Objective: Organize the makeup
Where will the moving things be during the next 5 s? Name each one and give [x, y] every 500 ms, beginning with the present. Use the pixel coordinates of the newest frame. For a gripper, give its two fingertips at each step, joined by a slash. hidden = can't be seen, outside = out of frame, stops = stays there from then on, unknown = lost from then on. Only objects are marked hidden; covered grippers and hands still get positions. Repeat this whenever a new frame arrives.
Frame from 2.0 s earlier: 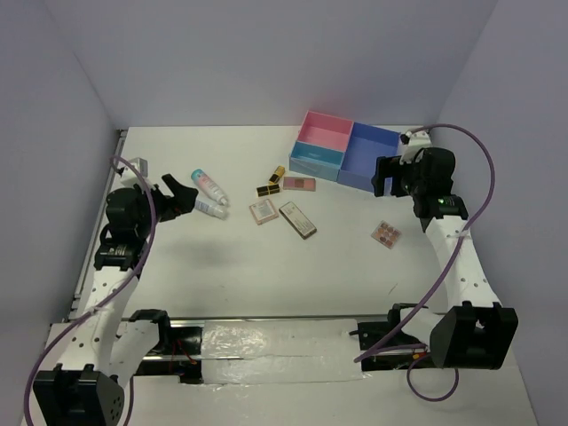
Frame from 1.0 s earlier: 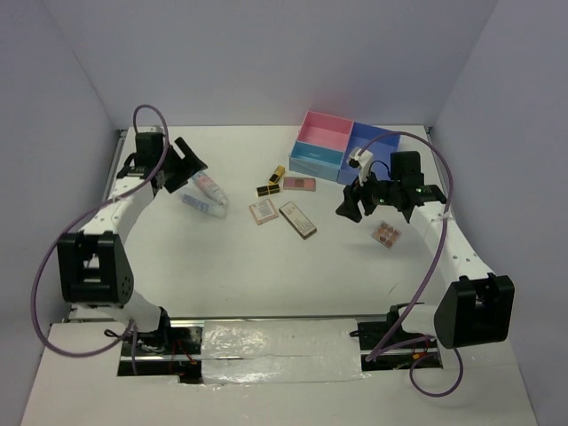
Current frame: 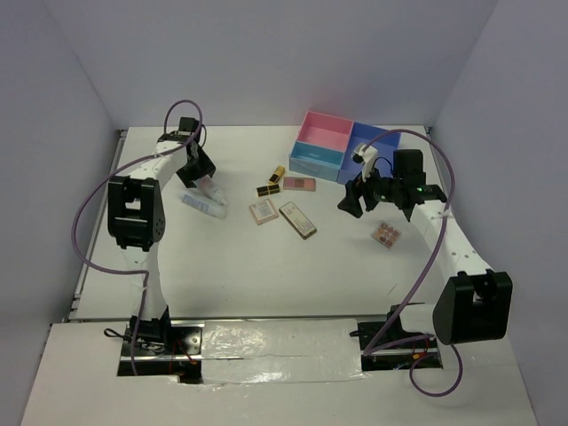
pink bottle with teal cap: [210, 187] [212, 186] [217, 183] [241, 167] [271, 140] [313, 135] [326, 134] [322, 136] [320, 136] stops
robot's left gripper: [195, 186]/[210, 176] [200, 184]/[212, 176] [209, 179]/[221, 171] [227, 166]/[236, 157] [263, 137]/[271, 128] [308, 133]/[313, 124] [315, 127]/[322, 117] [308, 133]/[315, 123] [307, 134]/[314, 124] [305, 134]/[311, 123] [303, 134]/[309, 123]
robot's right gripper: [338, 205]/[351, 191] [339, 205]/[352, 191] [342, 201]/[355, 187] [345, 200]/[359, 186] [351, 197]/[365, 184] [358, 190]/[373, 178] stops

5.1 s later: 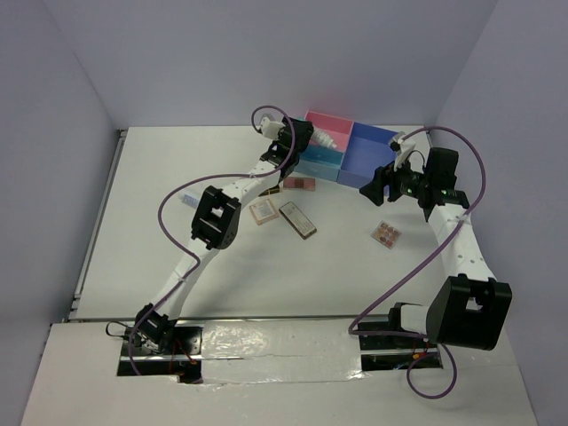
pink bottle with teal cap: [317, 134] [322, 136] [328, 137] stops
white bottle with blue label: [203, 205] [203, 205] [203, 205] [203, 205] [203, 205] [203, 205] [203, 205] [202, 206] [199, 208] [196, 209] [200, 220]
robot's left gripper: [303, 134]/[309, 122] [304, 131]/[311, 118] [293, 118]/[293, 118] [204, 130]/[233, 125] [159, 198]/[189, 188] [144, 226]/[172, 211] [145, 234]/[171, 217] [146, 234]/[171, 217] [146, 236]/[170, 218] [146, 238]/[168, 220] [149, 241]/[171, 223]
robot's right gripper: [360, 189]/[376, 178] [360, 189]/[375, 178] [353, 202]/[365, 186] [299, 213]/[308, 194] [226, 218]/[238, 201] [206, 209]/[219, 193] [200, 214]/[213, 199] [201, 212]/[211, 201] [198, 216]/[209, 202] [200, 217]/[207, 207] [204, 229]/[209, 218]

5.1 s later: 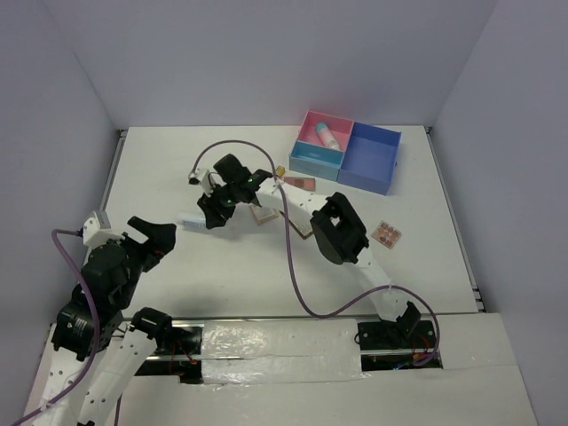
white bottle with blue label: [201, 222] [228, 178] [283, 144] [321, 126] [322, 135] [322, 141] stops
robot's left gripper: [151, 241]/[173, 224] [159, 237]/[180, 220] [172, 232]/[193, 217] [182, 227]/[203, 214] [186, 227]/[207, 214] [215, 216]/[216, 215] [229, 217]/[245, 213] [231, 216]/[248, 213] stops
robot's right gripper: [208, 226]/[212, 217] [235, 184]/[240, 176] [301, 145]/[310, 137] [324, 135]/[333, 128] [320, 139]/[338, 123] [329, 149]/[342, 134] [363, 230]/[383, 215] [378, 240]/[397, 221] [379, 241]/[395, 222] [377, 243]/[391, 226] [376, 239]/[386, 226]

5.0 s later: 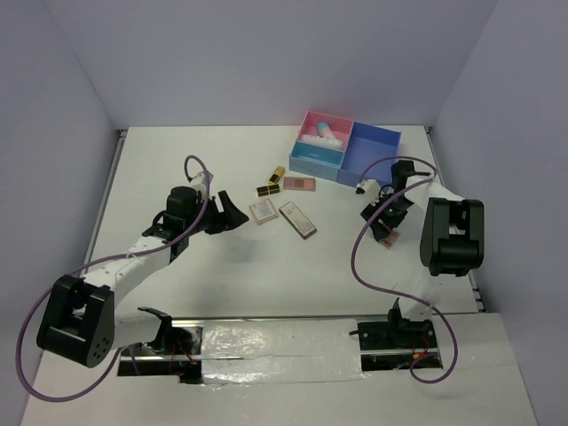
square palette with round pans: [386, 234] [374, 192] [375, 169] [374, 162] [369, 168] stops
square peach compact with label: [264, 211] [264, 211] [264, 211] [264, 211] [264, 211] [264, 211] [264, 211] [264, 211] [264, 211] [263, 211] [274, 206]
robot's left gripper: [230, 220]/[247, 217] [232, 220]/[248, 216] [230, 220]/[247, 215] [229, 222]/[245, 217] [235, 226]/[246, 222] [251, 216]/[251, 216] [244, 221]/[265, 214] [250, 218]/[274, 210] [251, 213]/[275, 205] [248, 213]/[271, 207] [246, 217]/[268, 212]
robot's right gripper: [377, 239]/[387, 226] [365, 193]/[376, 178] [361, 157]/[378, 152] [366, 158]/[384, 154] [364, 161]/[387, 154] [358, 178]/[365, 172] [352, 201]/[362, 195] stops

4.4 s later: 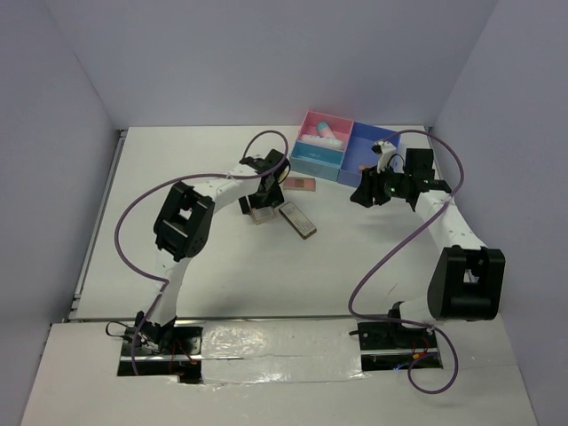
square peach compact with label: [262, 211] [273, 207] [299, 193] [348, 165] [361, 151] [361, 145] [358, 155] [358, 166] stops
robot's left gripper: [249, 213]/[271, 207] [246, 216]/[268, 212] [297, 187]/[317, 187] [346, 161]/[358, 162] [362, 145]/[376, 147] [351, 144]/[368, 143] [350, 153]/[367, 151] [348, 153]/[369, 151] [345, 146]/[368, 148] [263, 140]/[293, 146] [202, 206]/[230, 202]
robot's right gripper: [350, 198]/[361, 193] [350, 198]/[360, 193] [359, 190]/[365, 187] [378, 177]/[381, 176] [378, 180]/[381, 179] [380, 179]/[384, 178] [380, 180]/[384, 179] [378, 182]/[384, 180] [369, 192]/[382, 185] [327, 217]/[336, 202] [291, 222]/[307, 209]

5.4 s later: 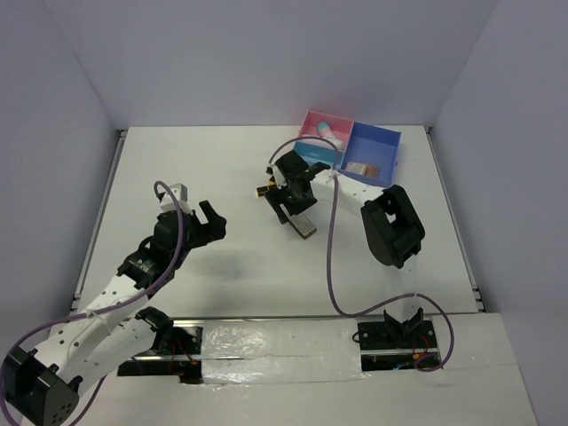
long gold-edged palette: [297, 220] [297, 220] [298, 221] [314, 199] [343, 172] [361, 163] [364, 163] [373, 157] [374, 157] hidden hidden
robot's right gripper: [283, 222]/[301, 210] [287, 224]/[305, 212] [288, 224]/[300, 215] [303, 201]/[314, 189] [351, 163]/[362, 149] [362, 160]/[370, 146] [362, 163]/[374, 143] [349, 165]/[362, 142] [326, 178]/[331, 154] [301, 182]/[302, 158] [294, 189]/[294, 169]

